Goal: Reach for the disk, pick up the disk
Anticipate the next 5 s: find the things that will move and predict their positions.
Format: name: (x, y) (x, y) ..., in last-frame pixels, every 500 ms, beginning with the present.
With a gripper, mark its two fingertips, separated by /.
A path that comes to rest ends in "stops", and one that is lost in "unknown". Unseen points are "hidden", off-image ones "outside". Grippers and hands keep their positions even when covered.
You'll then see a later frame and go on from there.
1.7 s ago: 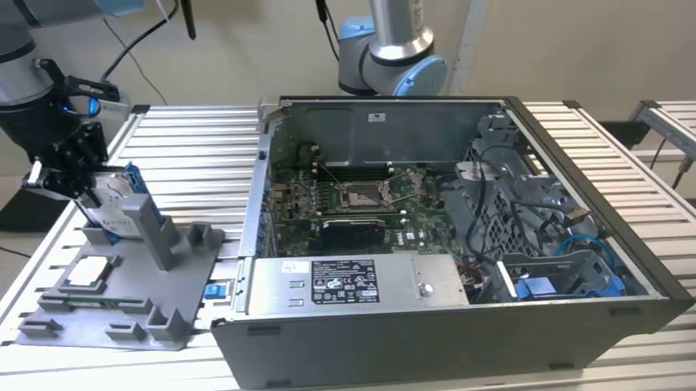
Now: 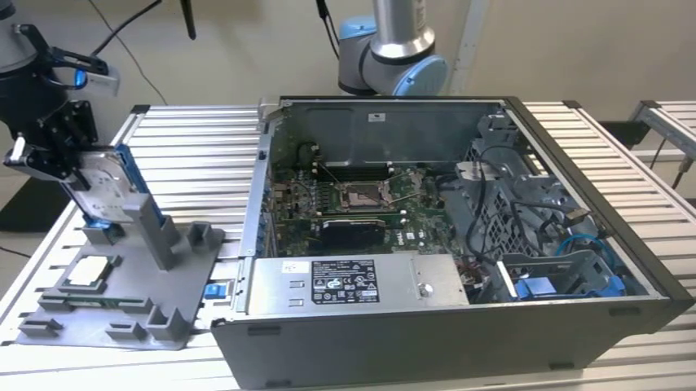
hard disk in blue caddy: (110, 188) (106, 181) (102, 174) (98, 167) (95, 160) (91, 153) (86, 144) (80, 133) (73, 123) (67, 113) (60, 100)
gripper: (92, 194)/(92, 194) (90, 190)/(90, 190) (85, 182)/(85, 182) (81, 175)/(81, 175) (77, 169)/(77, 169) (73, 162)/(73, 162) (70, 156)/(70, 156) (65, 147)/(65, 147) (58, 136)/(58, 136) (50, 122)/(50, 122) (43, 110)/(43, 110)

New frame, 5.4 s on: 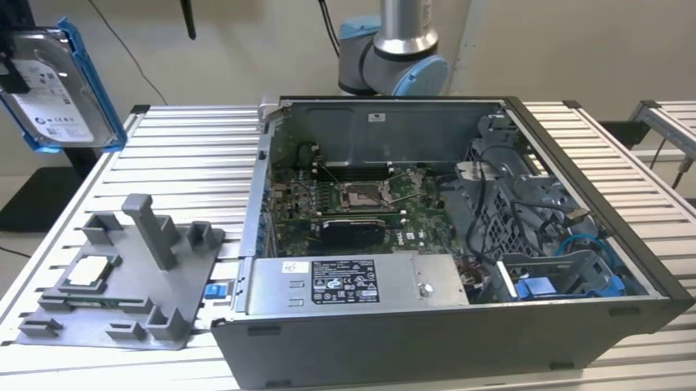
hard disk in blue caddy: (55, 89) (50, 78) (47, 71) (48, 68) (49, 65) (50, 63) (54, 61) (66, 61) (79, 61) (93, 61) (108, 61)
gripper: (37, 100)/(37, 100) (31, 90)/(31, 90) (27, 82)/(27, 82) (24, 77)/(24, 77) (23, 75)/(23, 75) (25, 75)/(25, 75) (37, 74)/(37, 74) (52, 74)/(52, 74) (68, 74)/(68, 74) (84, 73)/(84, 73) (99, 73)/(99, 73)

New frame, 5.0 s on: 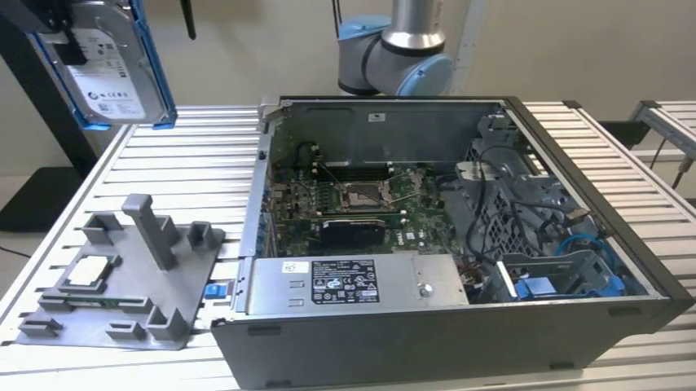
hard disk in blue caddy: (108, 61) (122, 61) (136, 61) (150, 61) (164, 61) (178, 61) (194, 61) (209, 62) (224, 62) (241, 62) (259, 61)
gripper: (99, 73)/(99, 73) (114, 72)/(114, 72) (128, 72)/(128, 72) (144, 72)/(144, 72) (159, 71)/(159, 71) (175, 71)/(175, 71) (190, 71)/(190, 71) (206, 70)/(206, 70) (223, 70)/(223, 70) (241, 69)/(241, 69) (259, 69)/(259, 69)

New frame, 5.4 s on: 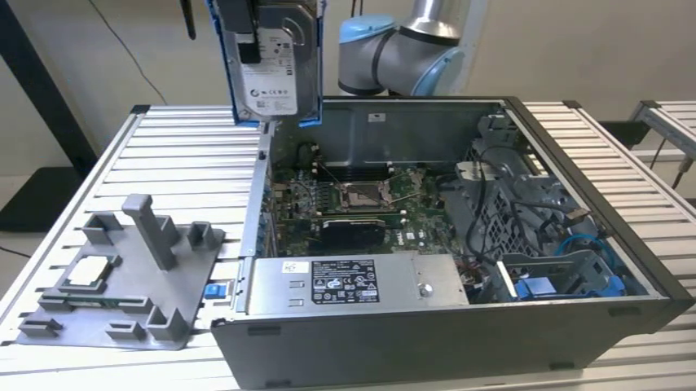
hard disk in blue caddy: (273, 61) (292, 60) (311, 60) (330, 59) (349, 59) (370, 58) (393, 58) (415, 58) (424, 59) (430, 60) (435, 62)
gripper: (274, 69)/(274, 69) (292, 68)/(292, 68) (310, 68)/(310, 68) (329, 67)/(329, 67) (348, 67)/(348, 67) (367, 66)/(367, 66) (385, 66)/(385, 66) (412, 65)/(412, 65) (428, 65)/(428, 65) stops

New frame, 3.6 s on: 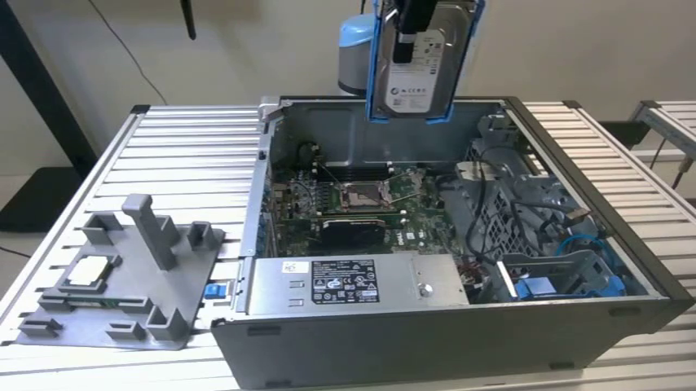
hard disk in blue caddy: (420, 58) (425, 59) (431, 61) (436, 62) (442, 64) (446, 70) (451, 75) (456, 81) (461, 89) (467, 97) (472, 105)
gripper: (417, 65)/(417, 65) (430, 65)/(430, 65) (432, 65)/(432, 65) (432, 66)/(432, 66) (436, 71)/(436, 71) (440, 77)/(440, 77) (444, 84)/(444, 84) (449, 91)/(449, 91) (455, 100)/(455, 100) (460, 108)/(460, 108) (465, 117)/(465, 117)

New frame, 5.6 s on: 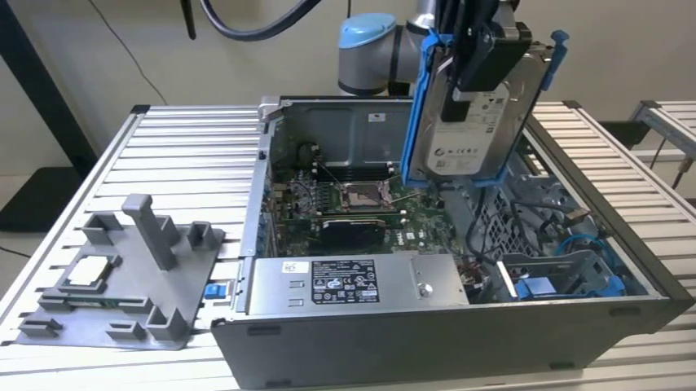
hard disk in blue caddy: (480, 115) (490, 127) (501, 139) (512, 150) (529, 159) (553, 163) (572, 168) (587, 174) (599, 181) (602, 188) (602, 196)
gripper: (473, 128)/(473, 128) (480, 140)/(480, 140) (489, 155)/(489, 155) (500, 170)/(500, 170) (516, 175)/(516, 175) (539, 179)/(539, 179) (563, 186)/(563, 186) (579, 189)/(579, 189) (590, 193)/(590, 193) (597, 199)/(597, 199) (598, 204)/(598, 204)

